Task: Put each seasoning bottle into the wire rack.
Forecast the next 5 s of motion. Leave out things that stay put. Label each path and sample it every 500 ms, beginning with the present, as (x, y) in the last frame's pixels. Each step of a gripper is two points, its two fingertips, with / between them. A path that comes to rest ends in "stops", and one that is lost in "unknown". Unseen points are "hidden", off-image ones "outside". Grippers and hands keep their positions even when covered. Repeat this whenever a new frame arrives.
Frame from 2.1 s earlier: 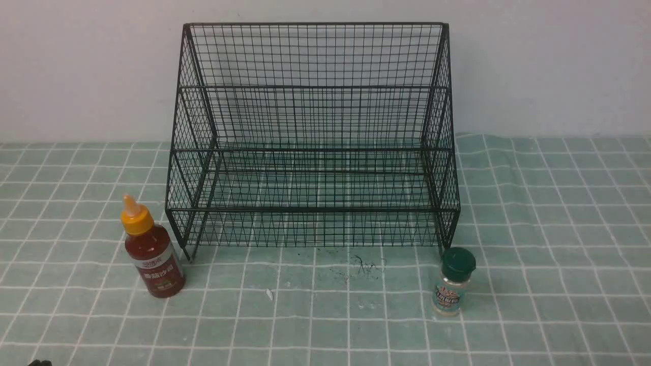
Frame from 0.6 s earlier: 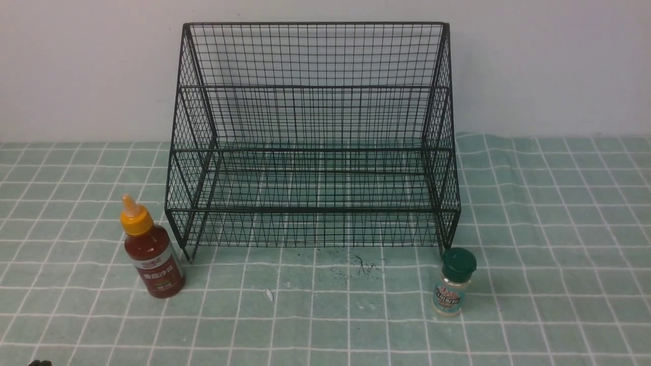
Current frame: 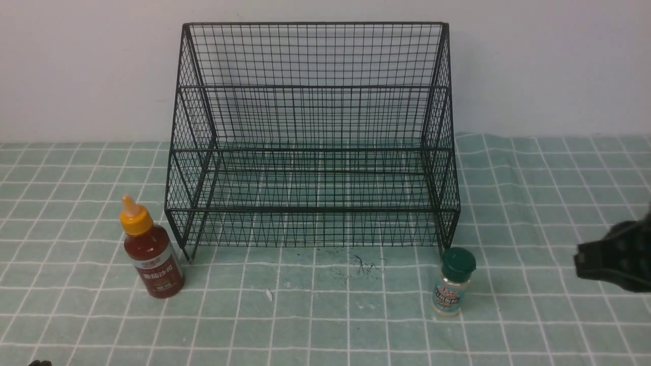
green-capped seasoning shaker: (454, 282) (454, 282) (454, 282) (437, 254) (420, 227) (404, 199) stops
robot's right gripper: (591, 267)/(591, 267) (473, 258)/(504, 247) (445, 281)/(468, 272) (462, 169)/(491, 160) (399, 162)/(423, 153) (390, 202)/(416, 191) (448, 74)/(474, 65) outside outside outside outside

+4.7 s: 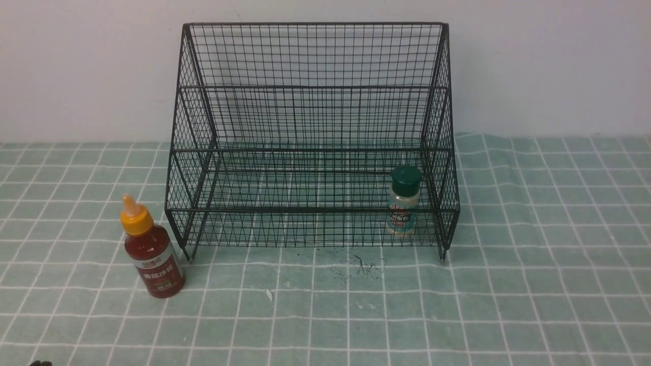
red sauce bottle with orange cap: (152, 252) (152, 252) (152, 252) (152, 252) (152, 252) (152, 252) (152, 252) (152, 252) (152, 235) (152, 172) (164, 139)
robot's left gripper: outside outside outside outside (28, 340)/(28, 340) outside (108, 237)/(108, 237) (105, 177)/(133, 183) (130, 211)/(166, 219) (64, 161)/(93, 170) (128, 89)/(155, 93)

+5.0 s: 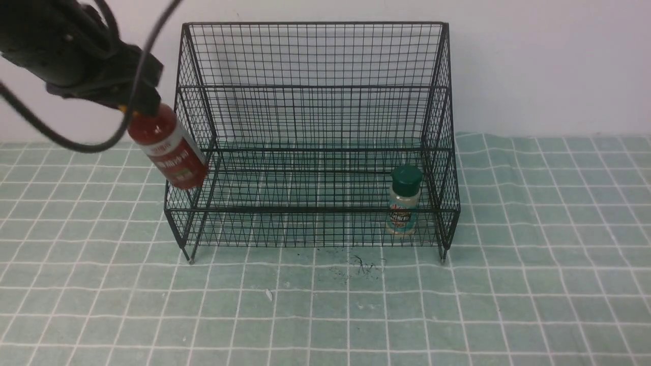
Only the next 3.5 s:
red sauce bottle with orange cap: (164, 139) (189, 167) (210, 189) stops
robot's left gripper: (128, 89)/(155, 93) (162, 121)/(185, 125) (205, 145)/(226, 154) (159, 53)/(183, 59) (46, 93)/(46, 93) (42, 191)/(42, 191) outside outside

